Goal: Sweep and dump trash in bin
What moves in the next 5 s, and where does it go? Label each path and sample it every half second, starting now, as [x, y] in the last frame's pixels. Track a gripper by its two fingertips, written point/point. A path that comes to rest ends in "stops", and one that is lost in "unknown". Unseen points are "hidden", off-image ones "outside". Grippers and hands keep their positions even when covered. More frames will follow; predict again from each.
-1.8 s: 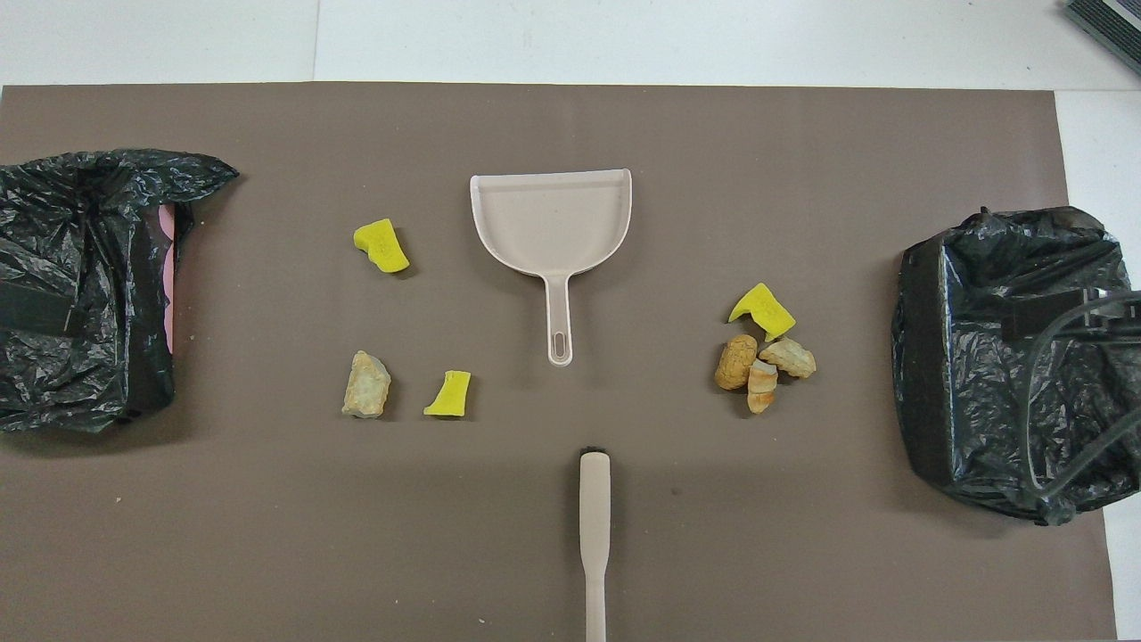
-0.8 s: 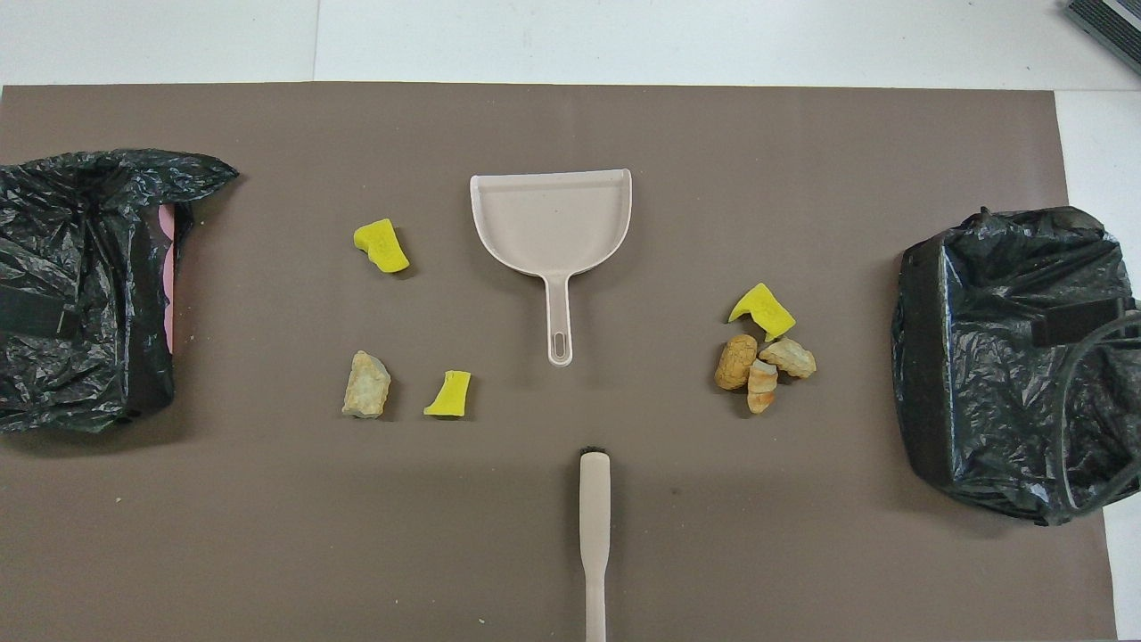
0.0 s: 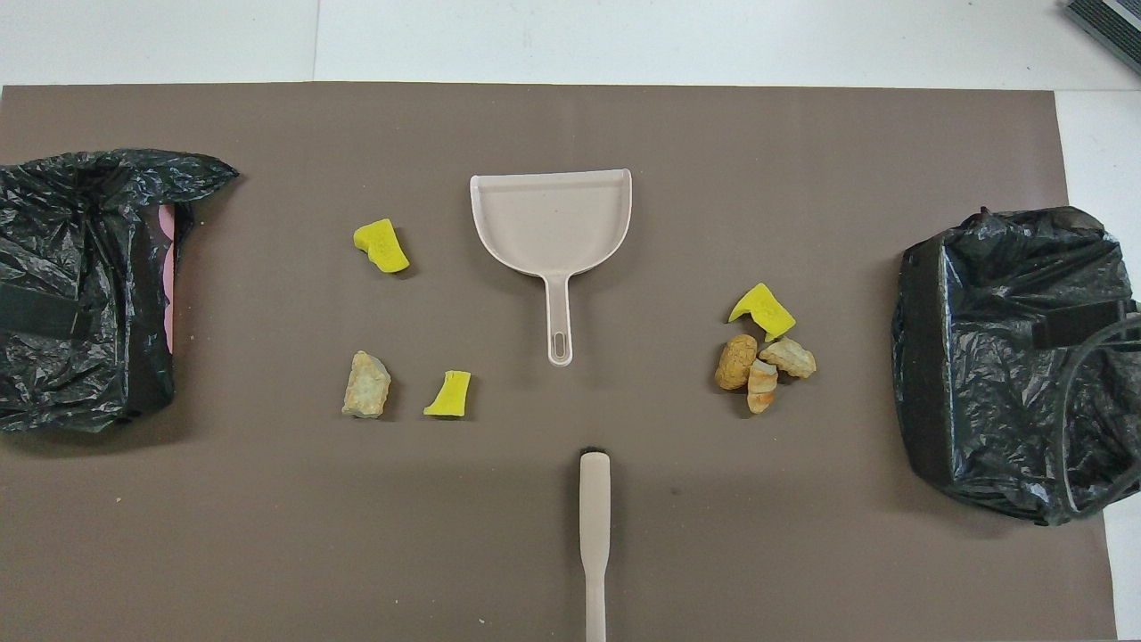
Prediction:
beige hand brush: [594, 544] [594, 544] [594, 544] [594, 544] [594, 544] [594, 544] [594, 544] [594, 544] [579, 548] [524, 528] [431, 472]
robot's left gripper: [77, 326]/outside [129, 344]/[19, 325] [281, 400]/[178, 379] [456, 467]/[364, 452] [550, 538]/[468, 524] [604, 585]/[533, 572] [614, 600]/[545, 587] [609, 610]/[564, 604] [587, 618]/[568, 616] [537, 597]/[517, 598] [461, 531]/[441, 535]
robot's right gripper: outside/[1043, 335] outside/[1043, 335] outside/[1043, 335] outside/[1043, 335] outside/[1043, 335] outside/[1043, 335] outside/[1043, 335] outside/[1043, 335] outside/[1043, 336] outside/[1034, 337] [1058, 337]/[956, 338]

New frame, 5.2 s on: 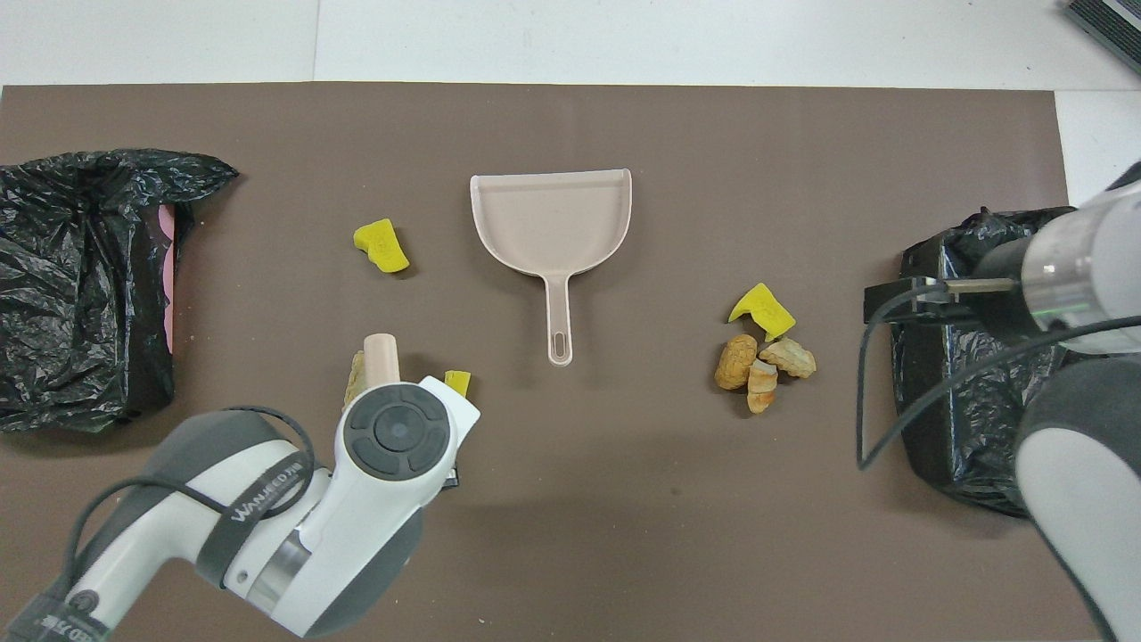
beige dustpan: [553, 237] [553, 237] [553, 237] [553, 237] [552, 233] [554, 226] [598, 220] [634, 292] [617, 356] [598, 393] [590, 399]
beige hand brush: [387, 442] [300, 429] [322, 430] [354, 414] [313, 352] [267, 288] [269, 253] [316, 287] [366, 349] [332, 393] [300, 441]
yellow and green sponge piece: [382, 244] [382, 244] [382, 244] [382, 244] [382, 244] [382, 244] [384, 247] [409, 275] [460, 333] [431, 362] [393, 377]
small yellow sponge piece: [449, 394] [449, 394] [449, 394] [449, 394] [449, 394] [449, 394] [449, 394] [449, 394] [449, 394] [441, 405] [435, 412]
pale bread chunk: [365, 385] [365, 385] [367, 384] [399, 385] stops
robot's left gripper: [407, 492]/[387, 496] [311, 460]/[291, 467] [341, 469]/[322, 474] [364, 470]/[345, 468] [294, 401]/[274, 397] [245, 338]/[227, 330] [242, 297]/[226, 287] [278, 325]/[266, 311] [318, 383]/[308, 368] [273, 448]/[258, 433] [284, 503]/[263, 498]
robot's right gripper: [964, 313]/[870, 311] [707, 286]/[632, 281] [607, 315]/[540, 318] [599, 322]/[534, 328] [585, 317]/[559, 320] [596, 306]/[574, 311] [657, 300]/[635, 309] [738, 339]/[723, 358] [732, 369]/[727, 391] [705, 385]/[705, 408] [694, 384]/[695, 407]

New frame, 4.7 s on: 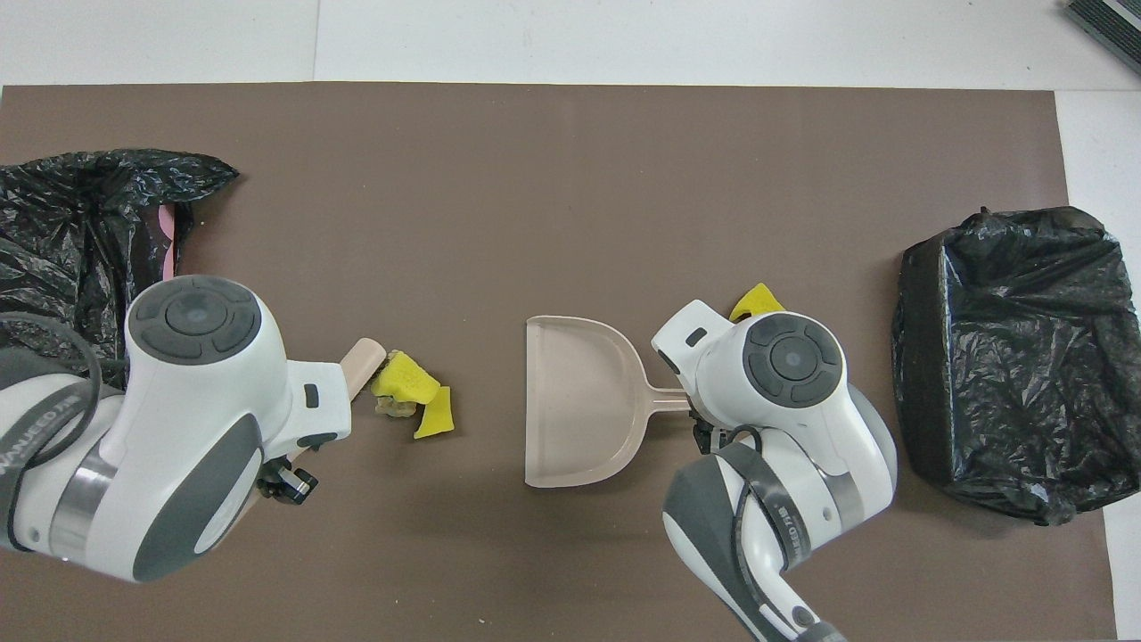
beige dustpan: [594, 401] [587, 398] [588, 398] [595, 403] [598, 400] [599, 399] [599, 399] [637, 376] [736, 338] [964, 356] [1080, 387]
beige hand brush: [308, 419] [295, 457] [351, 470] [420, 459] [521, 475] [538, 493] [527, 517] [534, 540] [548, 551] [557, 552] [563, 553]
yellow and green sponge piece: [407, 376] [384, 378] [378, 407] [435, 407] [548, 426] [572, 432] [566, 436] [598, 419] [686, 384] [903, 405] [1049, 439]
small yellow sponge piece: [435, 412] [435, 412] [442, 410] [496, 383] [585, 369] [612, 364] [613, 364] [652, 342] [754, 305] [973, 322] [1101, 343]
pale bread chunk: [396, 387] [396, 384] [408, 385] [452, 374] [554, 381] [579, 389] [576, 392] [612, 371] [708, 332] [926, 351] [1065, 382]
robot's left gripper: [271, 488]/[253, 477] [291, 506]/[269, 504] [362, 513]/[342, 515] [441, 501]/[423, 505] [538, 527]/[519, 529] [566, 534]/[546, 537] [549, 556]/[529, 561] [551, 611]/[532, 616] [571, 621]/[552, 624] [579, 621]/[560, 624] [590, 603]/[545, 610]
robot's right gripper: [696, 387]/[697, 410] [693, 382]/[694, 405] [695, 386]/[695, 409] [703, 392]/[703, 415] [705, 392]/[703, 415] [705, 393]/[703, 415] [705, 392]/[704, 415] [731, 381]/[729, 404] [861, 349]/[855, 374] [1124, 375]/[1120, 402] outside

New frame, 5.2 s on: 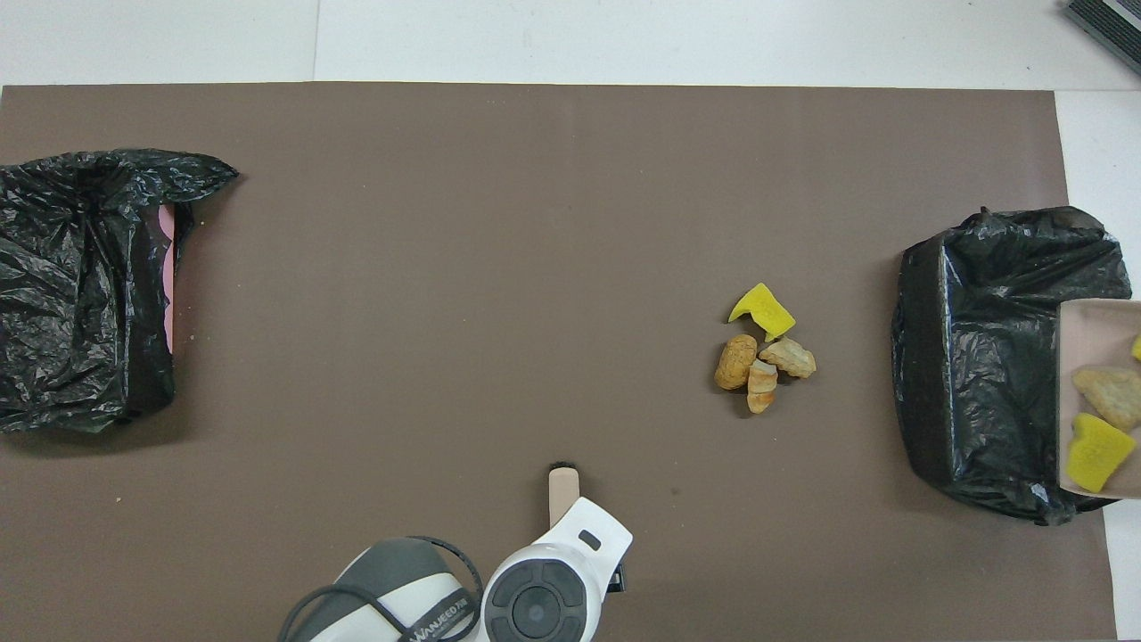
beige dustpan: [1109, 399] [1106, 393] [1119, 359] [1116, 359] [1052, 384] [886, 342] [729, 264] [617, 216] [566, 232] [555, 242] [559, 249]
yellow and green sponge piece: [1098, 453] [1026, 446] [1012, 439] [1011, 439] [1011, 439] [1011, 439] hidden [1011, 439] stops
small yellow sponge piece: [1139, 350] [1125, 356] [1110, 373] [1084, 367] hidden hidden hidden [1082, 369] stops
pale bread chunk: [1111, 394] [1002, 399] [977, 389] [975, 389] [975, 389] hidden hidden [975, 389] stops
robot's left gripper: [597, 575]/[531, 584] [560, 449]/[482, 456] [456, 351]/[369, 355] [298, 332]/[202, 328] [179, 333]/[76, 329] [120, 333]/[13, 320] [117, 331]/[8, 316] [123, 340]/[14, 324] [118, 335]/[8, 319] [127, 335]/[17, 318] [127, 335]/[17, 318]
robot's right gripper: outside outside outside outside outside [1042, 362]/[1034, 392] [814, 344]/[792, 363] [653, 312]/[628, 316] [570, 326]/[546, 325] [568, 337]/[546, 336] [592, 336]/[543, 338]

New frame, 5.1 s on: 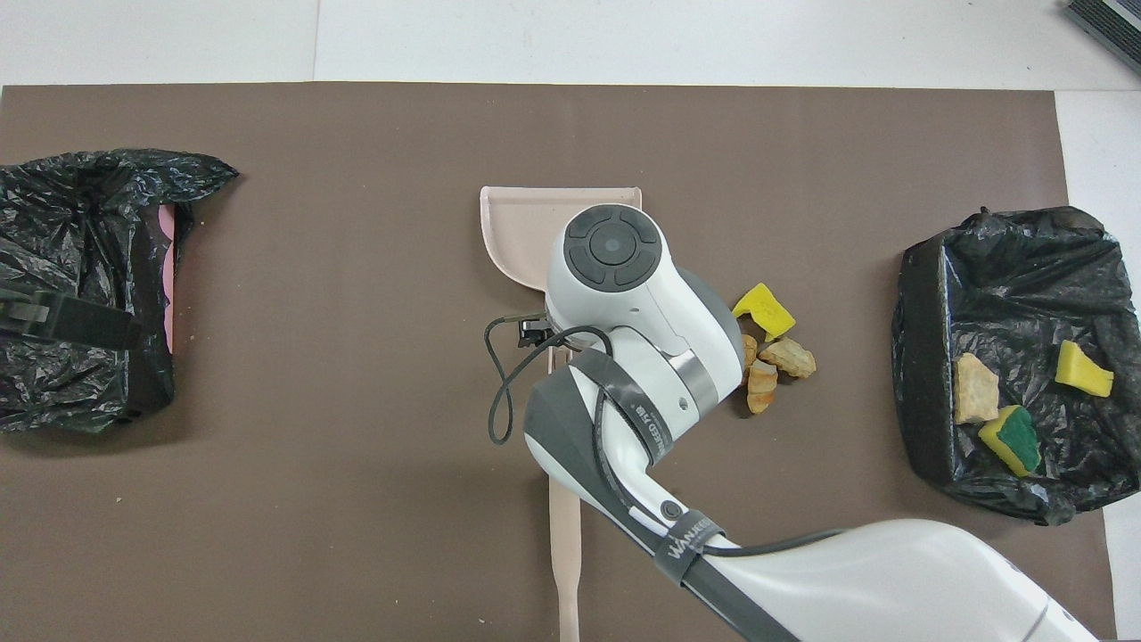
beige hand brush: [565, 553] [565, 553] [565, 553] [565, 553] [565, 553] [565, 553] [564, 553] [558, 557] [571, 554] [623, 532] [699, 491]
robot's left gripper: [127, 335]/[17, 318] [130, 329]/[20, 312] [186, 291]/[82, 270] [318, 240]/[227, 218] [468, 257]/[387, 246] [567, 283]/[496, 282] [594, 329]/[527, 327] [595, 345]/[530, 342] [586, 352]/[538, 349] [566, 335]/[543, 332] [526, 351]/[505, 339]
robot's right gripper: [611, 337]/[546, 342] [609, 419]/[533, 435] [600, 490]/[523, 506] [602, 585]/[527, 600] [605, 614]/[534, 627] [604, 628]/outside [601, 637]/outside [582, 640]/outside [596, 632]/[577, 638] [654, 608]/[633, 612] [717, 562]/[696, 566]

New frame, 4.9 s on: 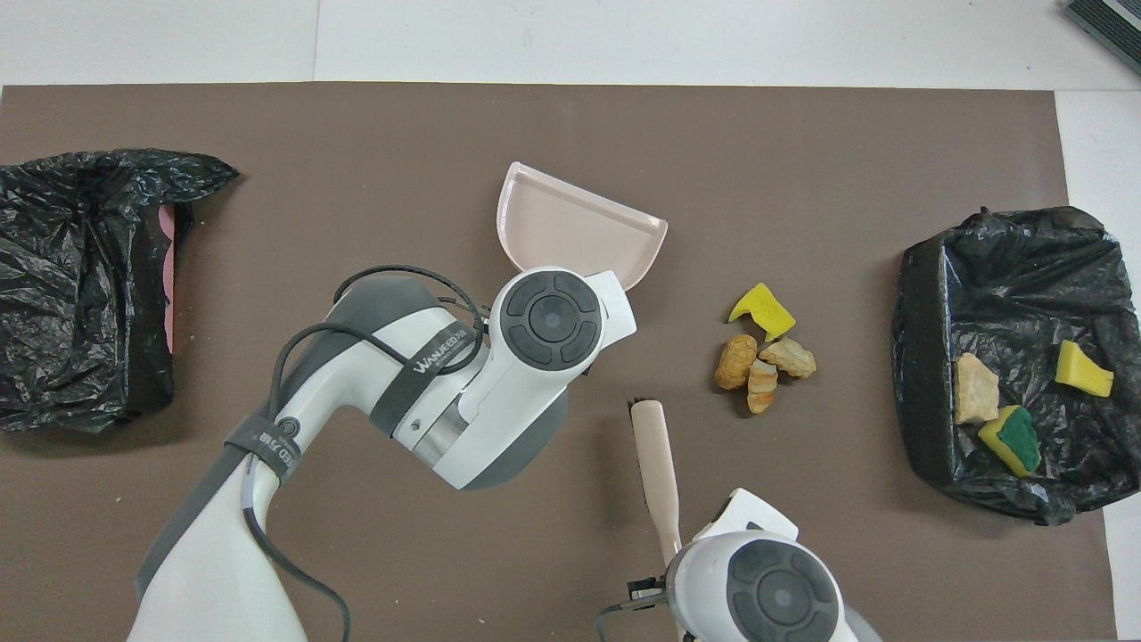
beige dustpan: [569, 244] [576, 293] [585, 331] [592, 364] [592, 379] [594, 392] stops
beige hand brush: [665, 510] [784, 442] [880, 417] [873, 419] [827, 428] [732, 439] [678, 456] [793, 381] [809, 315] [716, 375] [658, 417]
notched yellow sponge piece: [763, 310] [763, 310] [763, 310] [763, 310] [758, 308] [733, 296] [733, 296] [733, 296] [733, 296] [657, 361] [610, 401]
golden brown nugget: [735, 362] [735, 362] [735, 362] [735, 362] [721, 363] [645, 365] [583, 336] [583, 335] [585, 334] [577, 340] [572, 344]
striped orange pastry piece: [761, 387] [761, 387] [761, 387] [761, 387] [750, 390] [683, 407] [619, 419] [619, 419] [620, 417] [618, 432] [617, 440]
pale tan nugget: [790, 358] [790, 358] [790, 358] [788, 358] [767, 356] [672, 350] [619, 344] [617, 344] [620, 344] [605, 356] [595, 364]
robot's left gripper: [542, 347]/[520, 338] [504, 364]/[489, 345] [494, 389]/[483, 367] [495, 416]/[486, 393] [493, 433]/[484, 410] [491, 446]/[483, 423] stops
robot's right gripper: [689, 581]/[668, 584] [810, 512]/[788, 515] [924, 478]/[902, 482] [909, 480]/[888, 483] [858, 483]/[839, 487] [751, 499]/[733, 505] [700, 518]/[682, 524] [838, 450]/[819, 459] [858, 347]/[841, 357] [744, 421]/[728, 430] [694, 486]/[677, 496]

